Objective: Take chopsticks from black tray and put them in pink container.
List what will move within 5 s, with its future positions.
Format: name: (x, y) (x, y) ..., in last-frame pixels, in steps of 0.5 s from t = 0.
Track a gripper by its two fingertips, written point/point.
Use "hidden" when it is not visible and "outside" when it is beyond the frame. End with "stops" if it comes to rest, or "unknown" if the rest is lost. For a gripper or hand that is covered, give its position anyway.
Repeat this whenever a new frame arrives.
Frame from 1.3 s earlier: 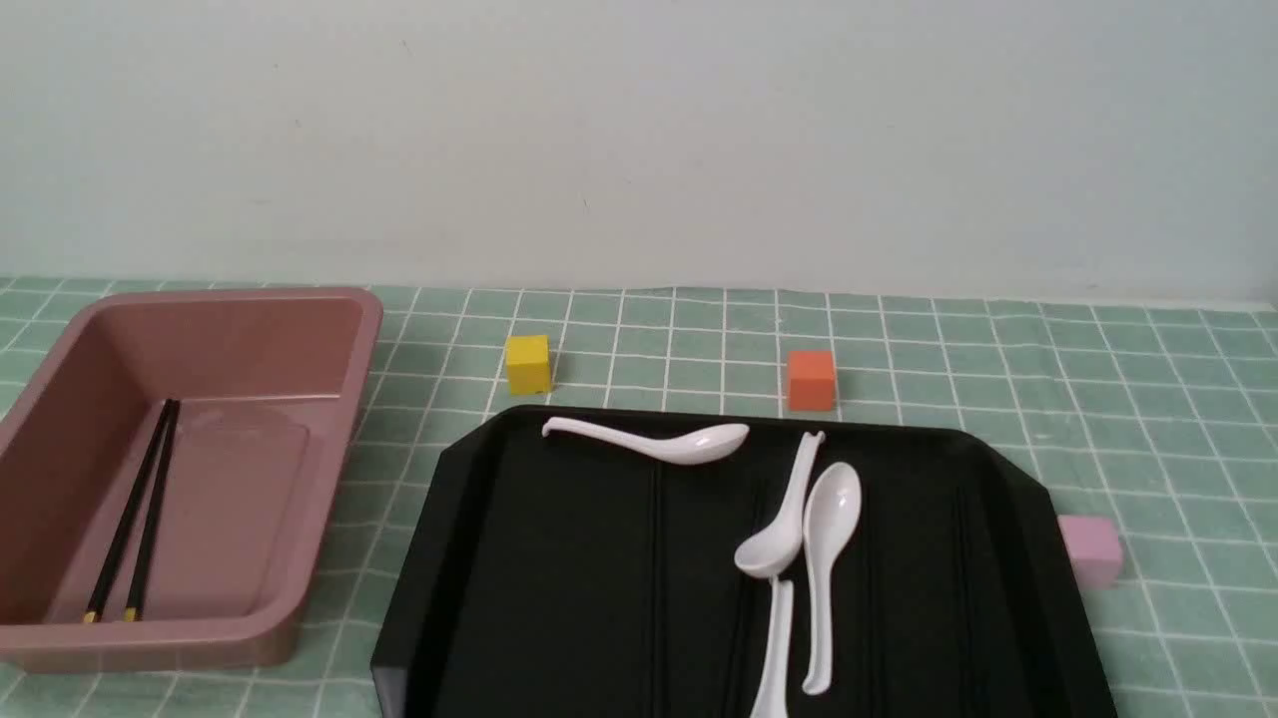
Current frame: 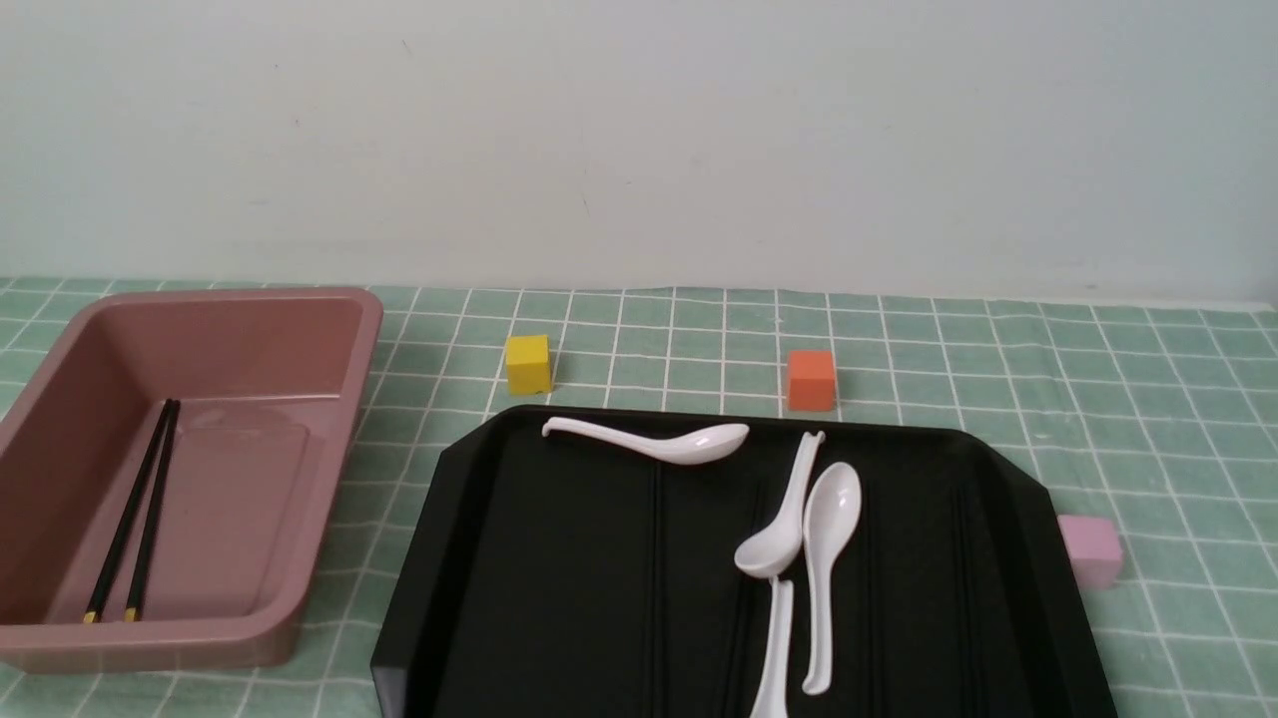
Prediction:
black chopstick with gold band: (653, 596) (653, 596) (653, 596) (653, 596) (653, 596) (653, 596) (653, 596) (643, 589) (627, 576) (407, 459) (208, 421)
black chopstick with gold band: (663, 596) (663, 596) (663, 596) (663, 596) (663, 596) (663, 596) (663, 596) (654, 588) (639, 574) (421, 456) (222, 417)
robot's left gripper: outside outside (64, 703)/(53, 686) (146, 513)/(146, 513) (414, 714)/(414, 714) (607, 662)/(644, 656) (625, 662)/(685, 649) (624, 676)/(676, 669) (625, 677)/(646, 675) (431, 471)/(456, 469) (140, 430)/(164, 425)

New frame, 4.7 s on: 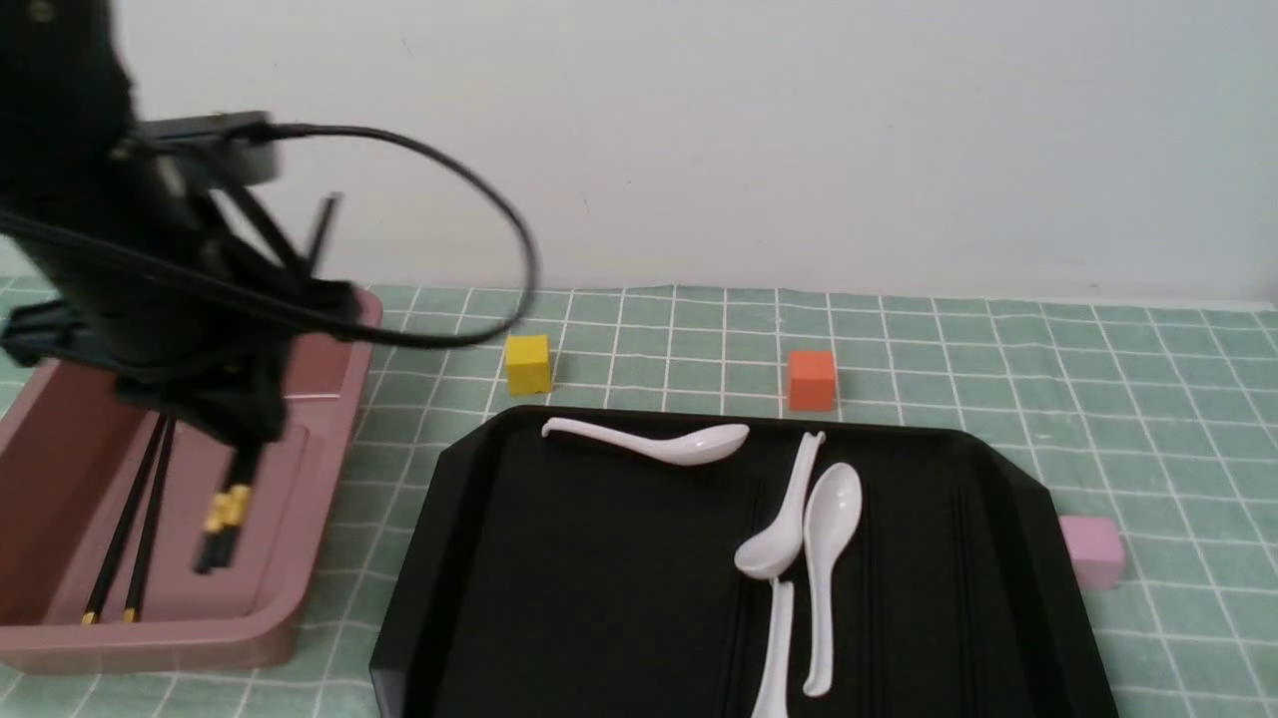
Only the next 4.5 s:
black chopstick with gold band: (264, 385) (172, 445) (186, 511) stops
black chopstick with gold band: (280, 381) (184, 441) (208, 511) stops
robot's left gripper: (236, 423)/(261, 420) (163, 482)/(184, 477) (174, 534)/(212, 526) (97, 402)/(99, 401) (20, 585)/(20, 585) outside outside outside outside outside

